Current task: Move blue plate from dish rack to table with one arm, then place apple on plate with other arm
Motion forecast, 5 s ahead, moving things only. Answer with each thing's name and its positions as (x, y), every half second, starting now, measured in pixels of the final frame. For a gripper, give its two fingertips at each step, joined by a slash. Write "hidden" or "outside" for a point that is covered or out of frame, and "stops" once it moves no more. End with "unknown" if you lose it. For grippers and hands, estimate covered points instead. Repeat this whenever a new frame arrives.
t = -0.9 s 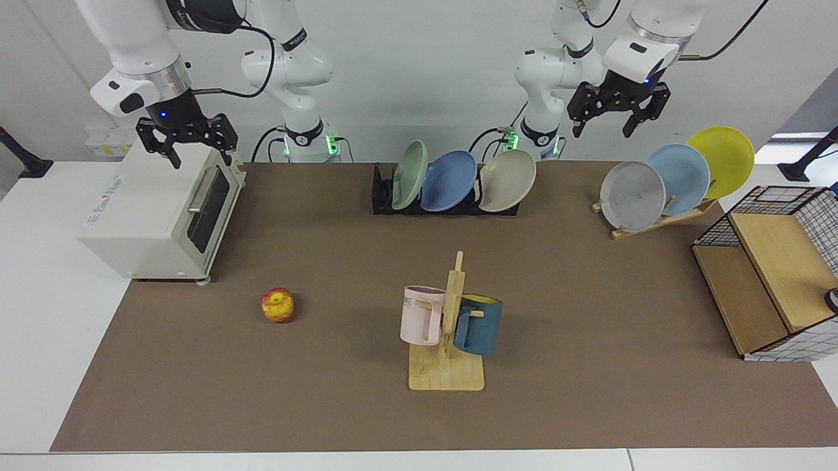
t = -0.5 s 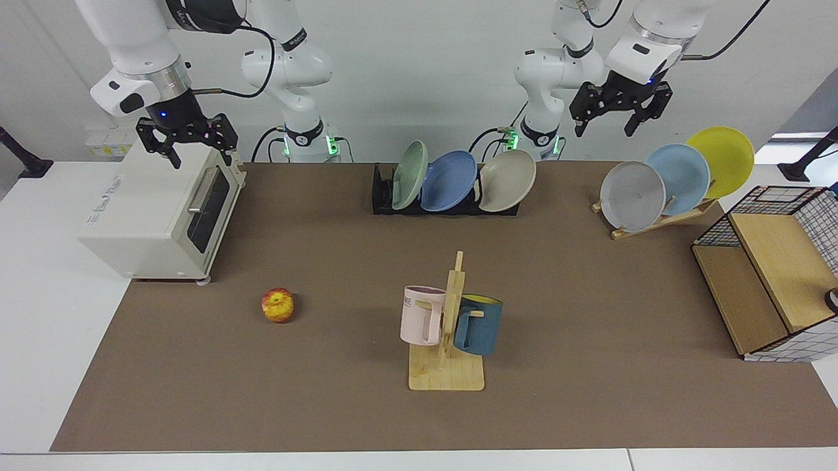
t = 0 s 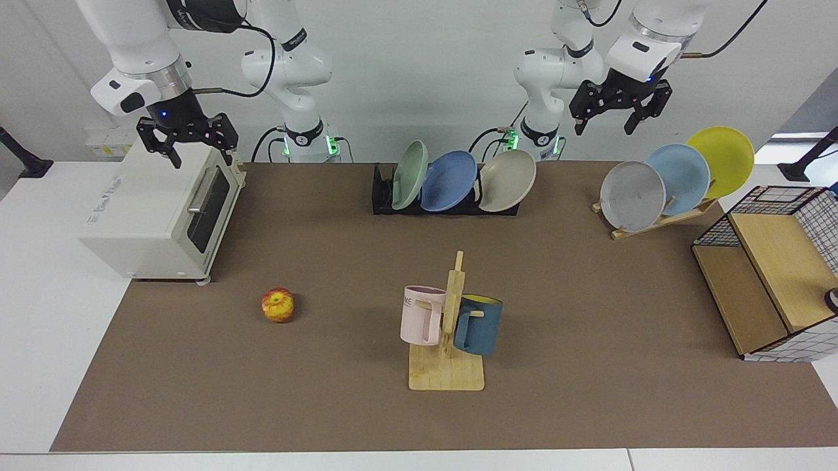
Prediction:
blue plate: (448, 181) (448, 181) (448, 181) (448, 181) (448, 181) (448, 181) (460, 181) (478, 199) (481, 234) (467, 250) (458, 254)
robot's left gripper: (579, 133)/(625, 132) (565, 127)/(610, 126) (501, 136)/(540, 141) (465, 163)/(498, 170) (460, 170)/(488, 176) (466, 173)/(476, 175) (471, 169)/(475, 170) (508, 183)/(513, 183) (500, 237)/(504, 238) (493, 242)/(496, 243) (482, 246)/(490, 248)
robot's right gripper: (182, 167)/(229, 164) (181, 161)/(228, 159) (203, 188)/(248, 184) (237, 254)/(278, 249) (253, 294)/(291, 289) (256, 307)/(294, 302) (260, 312)/(298, 306) (257, 316)/(296, 310) (265, 316)/(303, 311) (270, 318)/(297, 314) (265, 306)/(295, 301)

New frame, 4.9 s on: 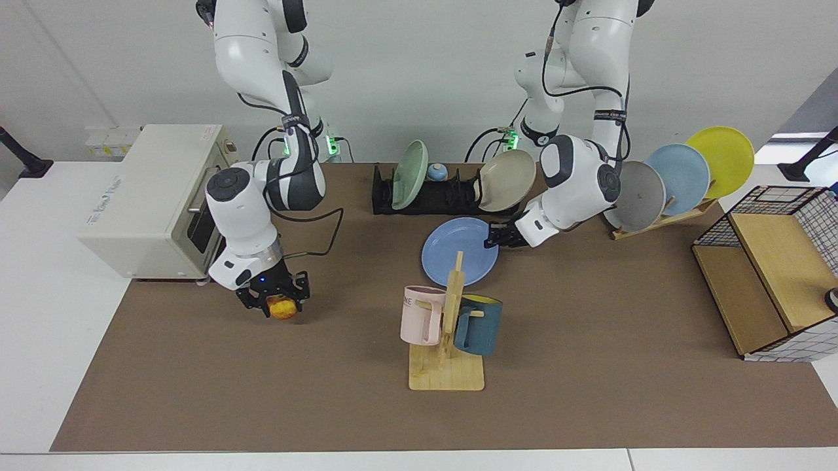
red-yellow apple: (280, 304) (251, 259) (320, 240) (391, 226) (445, 229) (452, 233) stops
robot's left gripper: (485, 246)/(489, 247) (488, 248)/(515, 254) (516, 195)/(551, 202) (535, 166)/(577, 171) (551, 171)/(594, 174) (565, 171)/(609, 174) (572, 175)/(620, 181) (561, 171)/(609, 178) (564, 170)/(612, 178) (567, 171)/(615, 177) (571, 167)/(619, 172)
robot's right gripper: (271, 316)/(300, 311) (240, 270)/(272, 264) (305, 252)/(334, 246) (395, 233)/(423, 230) (443, 240)/(468, 238) (440, 246)/(464, 245) (438, 247)/(463, 246) (433, 245)/(467, 244) (387, 244)/(425, 244) (270, 207)/(313, 203) (196, 194)/(241, 189)

